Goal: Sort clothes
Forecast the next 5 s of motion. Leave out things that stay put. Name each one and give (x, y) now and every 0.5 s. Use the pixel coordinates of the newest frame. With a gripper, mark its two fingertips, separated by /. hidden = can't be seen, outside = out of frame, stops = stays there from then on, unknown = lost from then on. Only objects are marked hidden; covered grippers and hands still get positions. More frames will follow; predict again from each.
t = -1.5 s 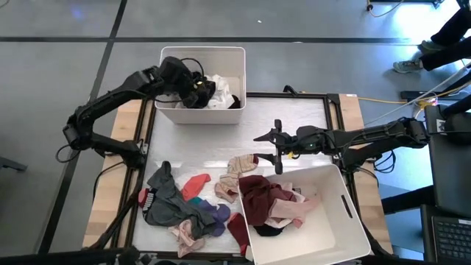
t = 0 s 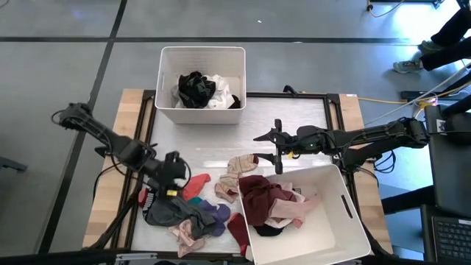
dark gray garment: (174, 204) (174, 204) (174, 204) (176, 204) (186, 198) (204, 170) (209, 132) (206, 96) (205, 69) (213, 75) (219, 79)
robot's left gripper: (186, 178)/(184, 187) (184, 198)/(181, 208) (185, 200)/(183, 209) (184, 204)/(184, 204) (192, 187)/(192, 187) (202, 152)/(202, 153) (210, 105)/(210, 106) (201, 57)/(201, 57) (200, 42)/(201, 43) (200, 67)/(204, 72) (196, 86)/(200, 96)

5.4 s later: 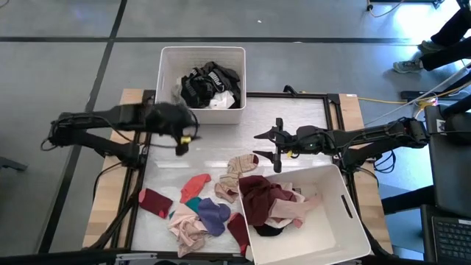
beige striped sock: (230, 183) (230, 183) (230, 183) (230, 183) (230, 183) (230, 183) (230, 183) (230, 183) (230, 182) (231, 180) (240, 181)
robot's left gripper: (199, 125)/(201, 136) (201, 160)/(201, 170) (212, 181)/(210, 191) (211, 180)/(208, 190) (197, 154)/(196, 166) (182, 134)/(182, 146) stops
robot's right gripper: (253, 151)/(254, 137) (253, 151)/(254, 137) (253, 151)/(254, 137) (252, 150)/(253, 136) (232, 144)/(234, 130) (210, 159)/(211, 146) (217, 175)/(218, 164) (224, 182)/(224, 172) (228, 179)/(228, 179) (220, 173)/(220, 172) (228, 172)/(228, 171)

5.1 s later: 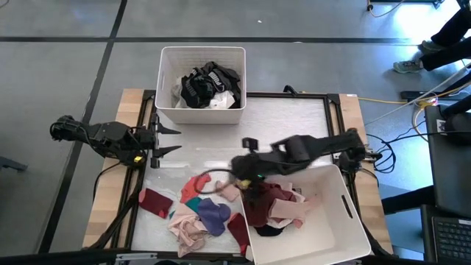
beige striped sock: (244, 184) (274, 207) (279, 206) (287, 202) (295, 199) (299, 197) stops
robot's right gripper: (233, 173)/(233, 172) (267, 191)/(267, 190) (281, 192)/(282, 192) (289, 196)/(289, 195) (282, 198)/(288, 189) (242, 160)/(248, 151) (229, 149)/(236, 142) (227, 161)/(232, 153) (228, 167)/(233, 159) (229, 169)/(234, 162) (232, 165)/(232, 164)

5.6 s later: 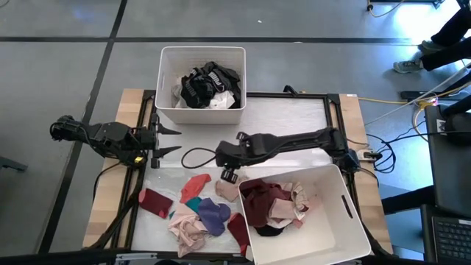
beige striped sock: (300, 197) (300, 197) (300, 197) hidden hidden (306, 196) stops
beige striped sock: (239, 164) (250, 170) (263, 183) (277, 201) (287, 212) (293, 211) stops
robot's right gripper: (229, 159)/(230, 158) (238, 155)/(238, 154) (262, 174)/(263, 173) (292, 200)/(292, 200) (293, 202)/(294, 201) (287, 193)/(290, 189) (274, 197)/(279, 191) (245, 192)/(252, 179) (219, 163)/(226, 149) (214, 175)/(218, 163) (218, 187)/(221, 175)

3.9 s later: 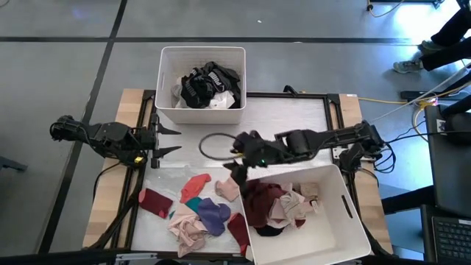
pale pink sock: (230, 188) (230, 188) (230, 188) (230, 188) (230, 188) (228, 180) (224, 162) (243, 160) (264, 167) (284, 184) (298, 192)
robot's right gripper: (224, 165)/(232, 152) (213, 170)/(218, 157) (218, 186)/(221, 173) (220, 190)/(223, 178) (222, 186)/(223, 184) (221, 181)/(222, 180) (222, 158)/(223, 157) (234, 147)/(235, 146) (264, 159)/(265, 158) (293, 181)/(294, 180) (300, 187)/(302, 185)

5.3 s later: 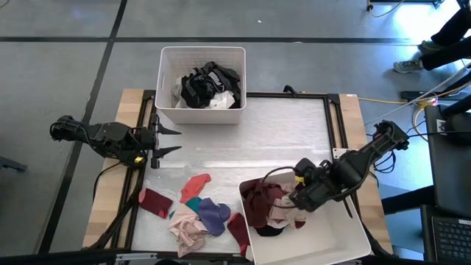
pale pink sock: (305, 193) (314, 197) stops
coral red sock: (194, 186) (194, 186) (194, 186) (194, 186) (194, 186) (194, 186) (194, 186) (195, 183) (201, 175) (217, 177) (244, 185)
robot's right gripper: (298, 189)/(305, 182) (260, 178)/(267, 166) (224, 163)/(229, 149) (204, 160)/(207, 147) (199, 168)/(200, 156) (202, 183)/(202, 172) (204, 182)/(203, 176) (203, 177)/(203, 175) (208, 168)/(208, 167) (225, 171)/(225, 170) (253, 182)/(253, 181)

